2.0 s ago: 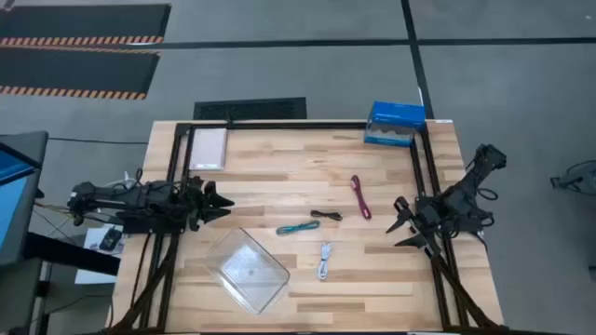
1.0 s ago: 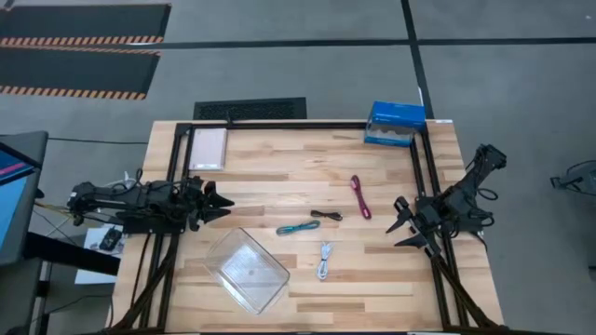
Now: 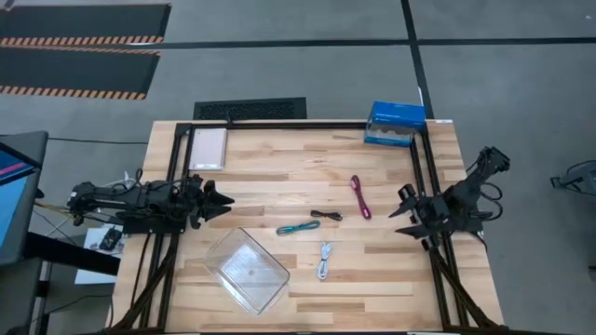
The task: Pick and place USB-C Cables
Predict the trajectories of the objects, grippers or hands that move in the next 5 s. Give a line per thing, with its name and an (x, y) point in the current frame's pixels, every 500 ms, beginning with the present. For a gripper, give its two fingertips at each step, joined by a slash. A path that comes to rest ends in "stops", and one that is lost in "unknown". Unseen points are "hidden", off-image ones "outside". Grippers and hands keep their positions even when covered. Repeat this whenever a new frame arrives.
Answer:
left gripper: (235, 201)/(232, 208) (235, 195)/(232, 202) (234, 187)/(232, 194) (231, 179)/(231, 185) (231, 179)/(231, 185) (231, 179)/(231, 185) (231, 179)/(231, 186) (232, 181)/(232, 188) stops
right gripper: (388, 217)/(395, 231) (395, 204)/(402, 218) (393, 188)/(399, 201) (388, 170)/(390, 181) (378, 162)/(370, 169) (370, 177)/(361, 187) (365, 194)/(354, 202) (367, 202)/(354, 210) (369, 205)/(357, 212) (366, 208)/(361, 211) (366, 205)/(362, 207)

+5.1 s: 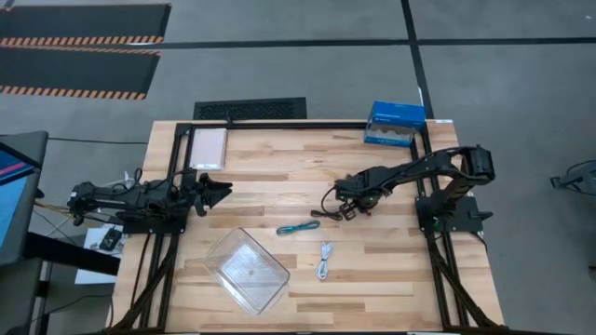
maroon coiled cable: (359, 195) (337, 176) (314, 164) (293, 180) (275, 198) (271, 222) (267, 224) (259, 216) (249, 218) (233, 234) (218, 242)
left gripper: (233, 184)/(232, 191) (233, 184)/(232, 191) (233, 184)/(232, 191) (233, 184)/(232, 190) (233, 183)/(232, 190) (233, 184)/(232, 190) (233, 187)/(230, 192) (226, 184)/(224, 187) (223, 182)/(221, 183) stops
right gripper: (366, 204)/(362, 207) (345, 188)/(341, 191) (323, 178)/(320, 181) (300, 193)/(299, 197) (282, 211)/(283, 216) (279, 234)/(281, 238) (274, 236)/(276, 241) (264, 230)/(266, 234) (253, 233)/(255, 238) (239, 248)/(241, 252) (228, 253)/(230, 257)

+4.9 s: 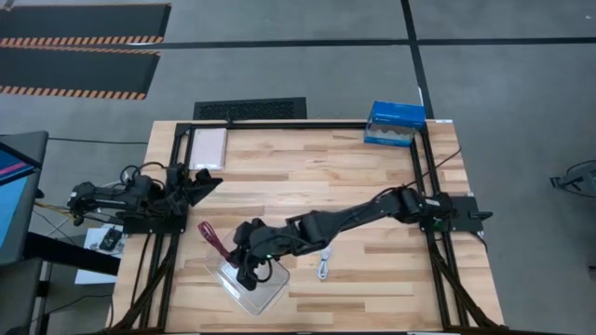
maroon coiled cable: (218, 244) (217, 236) (226, 248) (234, 252) (241, 256) (247, 260) (247, 260) (247, 260) (248, 262) (251, 267) (251, 267)
right gripper: (228, 255)/(230, 259) (227, 248)/(229, 251) (237, 257)/(238, 262) (245, 261)/(245, 265) (252, 265)/(251, 269) (258, 269)/(256, 273) (258, 270)/(256, 273) (258, 270)/(256, 274) (259, 269)/(255, 275) (261, 266)/(252, 276) (264, 253)/(255, 265)

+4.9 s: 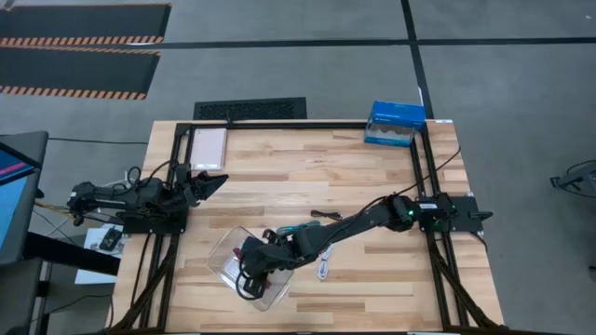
black coiled cable: (326, 215) hidden (326, 215) (326, 215) (326, 215) (326, 215) (326, 215) (326, 214) (326, 210) (323, 203) (324, 190)
right gripper: (260, 261)/(250, 272) (278, 224)/(275, 236) (340, 174)/(335, 184) (366, 181)/(362, 194) (359, 195)/(355, 209) (348, 204)/(344, 217) (340, 207)/(337, 219) (333, 210)/(331, 219) (333, 211)/(332, 215) (331, 205)/(329, 209) (333, 194)/(331, 197)

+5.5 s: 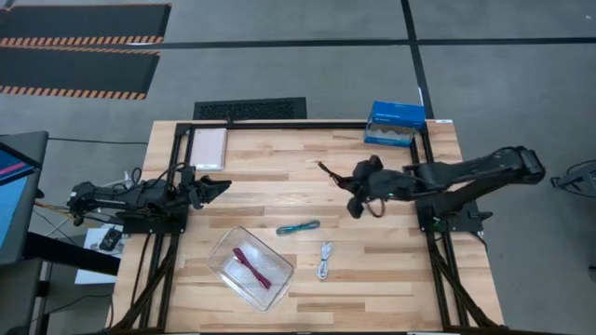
black coiled cable: (331, 174) (326, 193) (306, 218) (275, 243) (246, 273) (249, 271) (251, 269) (255, 264) (256, 265) (261, 267) (262, 267)
right gripper: (340, 180)/(338, 183) (330, 198)/(330, 203) (308, 223)/(309, 228) (280, 248)/(280, 253) (253, 274)/(252, 278) (257, 273)/(255, 277) (260, 272)/(258, 275) (263, 267)/(261, 271) (264, 268)/(262, 272) (267, 266)/(260, 276) (267, 265)/(259, 276)

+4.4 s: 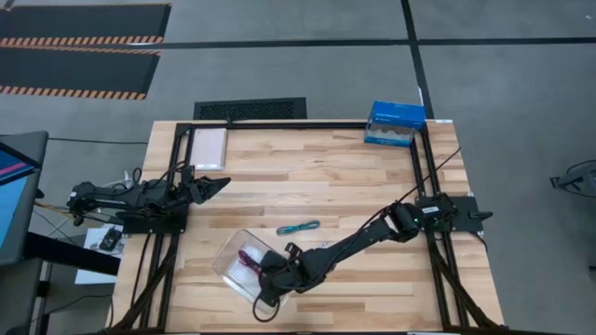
right gripper: (266, 266)/(260, 275) (267, 265)/(259, 276) (267, 265)/(259, 276) (268, 260)/(261, 272) (291, 240)/(286, 253) (339, 227)/(338, 242) (356, 249)/(360, 265) (348, 261)/(353, 274) (336, 259)/(344, 270) (324, 257)/(335, 267) (319, 260)/(331, 268)

